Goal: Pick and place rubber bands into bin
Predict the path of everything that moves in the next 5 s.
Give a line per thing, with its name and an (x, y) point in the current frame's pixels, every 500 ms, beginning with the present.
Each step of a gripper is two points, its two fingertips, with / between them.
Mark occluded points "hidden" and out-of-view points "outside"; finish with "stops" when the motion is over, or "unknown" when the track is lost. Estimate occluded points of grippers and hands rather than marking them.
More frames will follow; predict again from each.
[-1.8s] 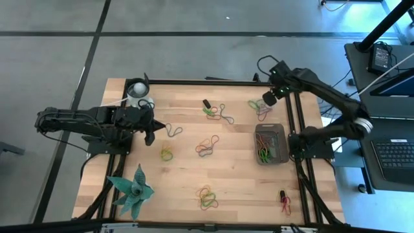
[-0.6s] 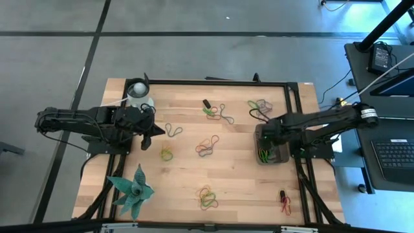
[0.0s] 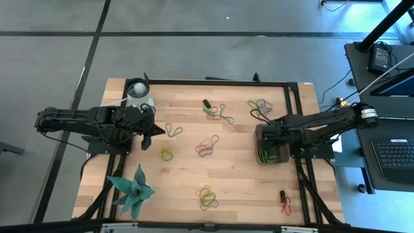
robot's left gripper: (165, 133)/(165, 133) (165, 132)/(165, 132) (165, 130)/(165, 130) (169, 129)/(169, 129) (190, 141)/(190, 141) (200, 149)/(200, 150) (201, 154)/(201, 158) (202, 157)/(201, 158) (210, 151)/(210, 151) (239, 139)/(239, 139) (268, 144)/(268, 144)
robot's right gripper: (274, 144)/(277, 143) (265, 138)/(268, 137) (263, 138)/(263, 137) (255, 138)/(255, 138) (255, 136)/(255, 135) (255, 135)/(255, 135) (255, 135)/(255, 135) (255, 135)/(255, 135) (257, 135)/(257, 135) (262, 113)/(262, 113) (264, 109)/(264, 109)

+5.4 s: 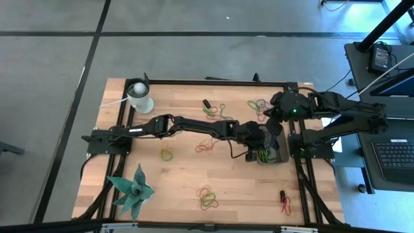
robot's left gripper: (264, 146)/(264, 147) (262, 144)/(262, 148) (246, 152)/(246, 152) (224, 153)/(224, 153) (193, 149)/(193, 149) (169, 150)/(169, 150) (165, 153)/(165, 153) stops
robot's right gripper: (264, 114)/(264, 114) (264, 114)/(264, 114) (274, 118)/(275, 118) (262, 141)/(262, 141) (231, 169)/(231, 169) (215, 183)/(215, 182) (208, 194)/(209, 188) (209, 195)/(209, 190) (208, 193)/(208, 193) (205, 190)/(205, 190) (210, 181)/(210, 181)

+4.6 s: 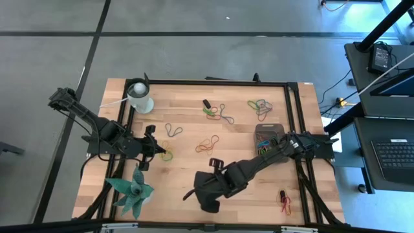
yellow rubber band: hidden hidden hidden (263, 137) (263, 144) (263, 145) (267, 143) stops
robot's left gripper: (165, 152)/(165, 152) (165, 152)/(165, 152) (166, 150)/(166, 151) (167, 149)/(167, 149) (170, 137)/(170, 137) stops
robot's right gripper: (205, 185)/(205, 185) (214, 178)/(214, 178) (232, 153)/(232, 153) (264, 133)/(264, 133) (271, 142)/(271, 142) (272, 143)/(272, 143) (282, 136)/(282, 136) (283, 128)/(283, 128) (270, 134)/(270, 134) (270, 138)/(273, 136) (268, 140)/(272, 138)

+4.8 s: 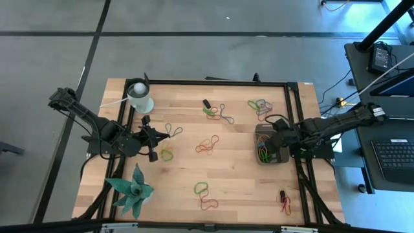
robot's left gripper: (170, 136)/(170, 136) (171, 134)/(171, 134) (181, 122)/(181, 122) (194, 94)/(194, 95) (204, 89)/(204, 90) (205, 103)/(205, 108) (204, 109)/(204, 112) (206, 107)/(206, 107) (227, 112)/(227, 112) (253, 123)/(253, 123) (268, 137)/(268, 137)
robot's right gripper: (270, 141)/(273, 139) (268, 137)/(271, 134) (264, 128)/(267, 125) (262, 127)/(266, 124) (262, 122)/(265, 120) (262, 122)/(266, 120) (262, 122)/(266, 120) (262, 122)/(266, 120) (268, 111)/(271, 109) (277, 119)/(277, 118) (282, 119)/(282, 119)

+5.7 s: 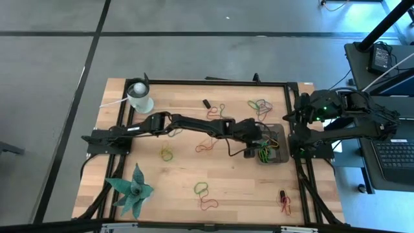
green rubber band: (265, 145) (264, 147) (265, 148) (264, 152) stops
robot's left gripper: (262, 139)/(262, 145) (261, 125)/(262, 131) (263, 127)/(263, 132) (264, 132)/(263, 137) (262, 130)/(262, 134) (247, 134)/(247, 134) (219, 134)/(219, 134) (182, 125)/(182, 125) (162, 125)/(162, 125) (158, 124)/(158, 124) (158, 125)/(158, 126)
robot's right gripper: (282, 119)/(282, 119) (282, 119)/(282, 119) (283, 119)/(283, 119) (283, 120)/(283, 120) (283, 120)/(283, 120) (282, 118)/(282, 118) (263, 116)/(263, 116) (242, 100)/(245, 97) (255, 98)/(262, 95) (260, 106)/(265, 102) (263, 108)/(266, 105)

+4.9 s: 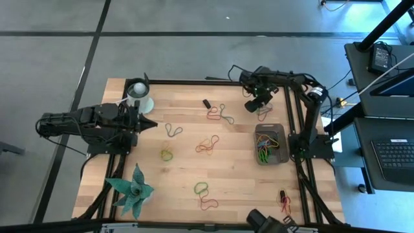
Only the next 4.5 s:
red rubber band: (263, 113) (263, 113) (263, 113) (263, 112) hidden hidden (264, 137) hidden hidden hidden
robot's right gripper: (262, 108)/(265, 105) (270, 113)/(273, 111) (272, 113)/(273, 113) (274, 102)/(274, 102) (278, 96)/(278, 96) (275, 119)/(275, 119) (273, 136)/(273, 136) (271, 148)/(271, 148) (268, 148)/(272, 146) (267, 147)/(273, 143)

